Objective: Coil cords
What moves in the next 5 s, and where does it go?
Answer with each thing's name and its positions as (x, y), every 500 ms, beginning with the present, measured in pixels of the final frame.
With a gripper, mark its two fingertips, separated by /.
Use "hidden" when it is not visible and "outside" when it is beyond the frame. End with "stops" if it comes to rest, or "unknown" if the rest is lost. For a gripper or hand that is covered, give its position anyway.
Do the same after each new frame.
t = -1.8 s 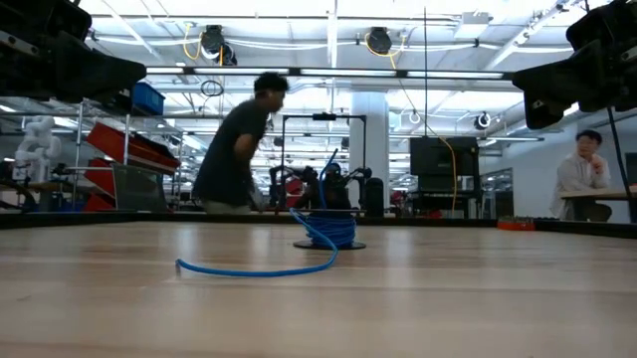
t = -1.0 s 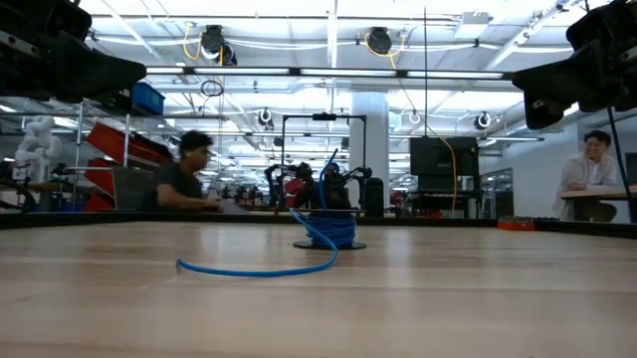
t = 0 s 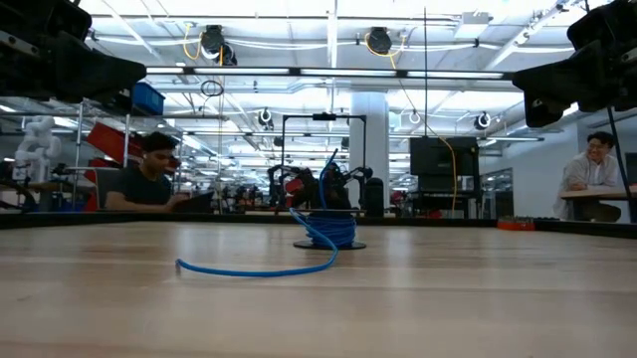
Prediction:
left gripper: (145, 72)/(143, 68) (146, 72)/(144, 68) (146, 72)/(144, 68) (147, 69)/(145, 65) (149, 51)/(146, 47) (153, 10)/(151, 6) outside (179, 50)/(170, 16) (190, 66)/(191, 42) (199, 75)/(205, 56) (200, 70)/(206, 52)
right gripper: (513, 80)/(514, 76) outside outside outside outside (461, 76)/(462, 71) (432, 89)/(433, 84) (409, 112)/(407, 106) (398, 160)/(388, 142) (386, 197)/(372, 171) (367, 217)/(357, 191)

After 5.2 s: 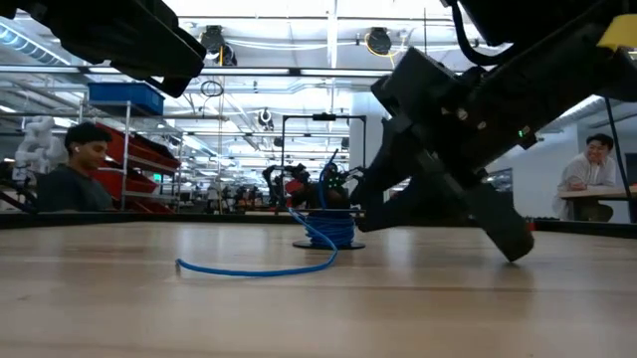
black cable spool: (328, 230) (328, 230) (324, 224) (322, 213) (330, 164) (341, 105) (351, 46) (354, 41) (357, 36) stops
blue cable: (297, 246) (297, 246) (293, 244) (288, 240) (276, 227) (262, 212) (249, 197) (234, 188) (220, 179) (203, 171) (191, 166)
left gripper: (201, 69)/(206, 51) (201, 69)/(206, 51) (201, 68)/(206, 50) (199, 66)/(203, 49) outside outside outside outside outside outside (336, 23)/(328, 8)
right gripper: (359, 225)/(351, 199) (358, 222)/(351, 199) (346, 211)/(342, 198) (342, 190)/(339, 183) (352, 140)/(349, 134) (366, 84)/(363, 77) (379, 27)/(376, 20) (383, 21)/(380, 15) (386, 16)/(383, 9) (388, 12)/(385, 5) (387, 11)/(384, 4)

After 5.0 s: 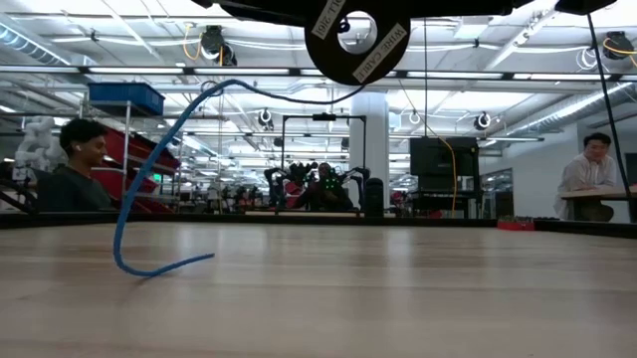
black cable spool: (357, 31) (355, 33) (355, 31) (357, 24) (358, 18) hidden hidden hidden hidden hidden (345, 2)
blue cable: (191, 166) (179, 163) (228, 173) (311, 186) (317, 179) (334, 176) (339, 157) (344, 174) (343, 171) (356, 167) (314, 99)
right gripper: (387, 11)/(384, 4) (385, 13)/(382, 6) (386, 13)/(383, 5) (389, 10)/(386, 2) (400, 10)/(397, 0) (419, 19)/(417, 1) (410, 29)/(405, 5) (424, 19)/(419, 3) (424, 7)/(420, 0) outside outside

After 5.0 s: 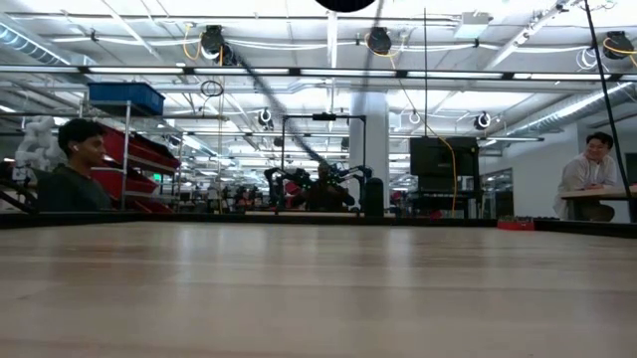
blue cable: (314, 99) (287, 119) (261, 139) (235, 159) (275, 167) (315, 175) (335, 173) (370, 169) (343, 174) (331, 207) (321, 207)
right gripper: outside outside outside outside outside (377, 43)/(373, 31) (385, 57)/(381, 46) (432, 67)/(428, 57) (454, 63)/(450, 51) outside outside

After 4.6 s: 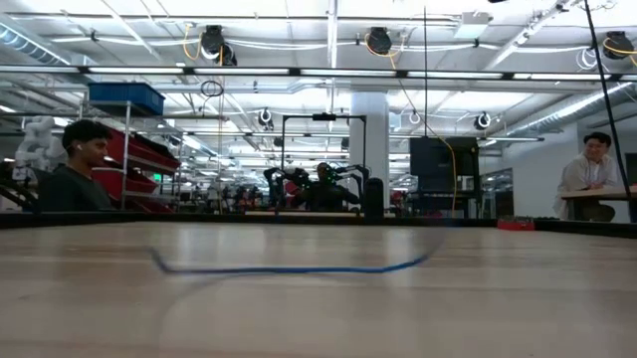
blue cable: (328, 214) (319, 205) (309, 197) (300, 188) (342, 185) (330, 187) (316, 189) (299, 187) (254, 191) (242, 201) (277, 199)

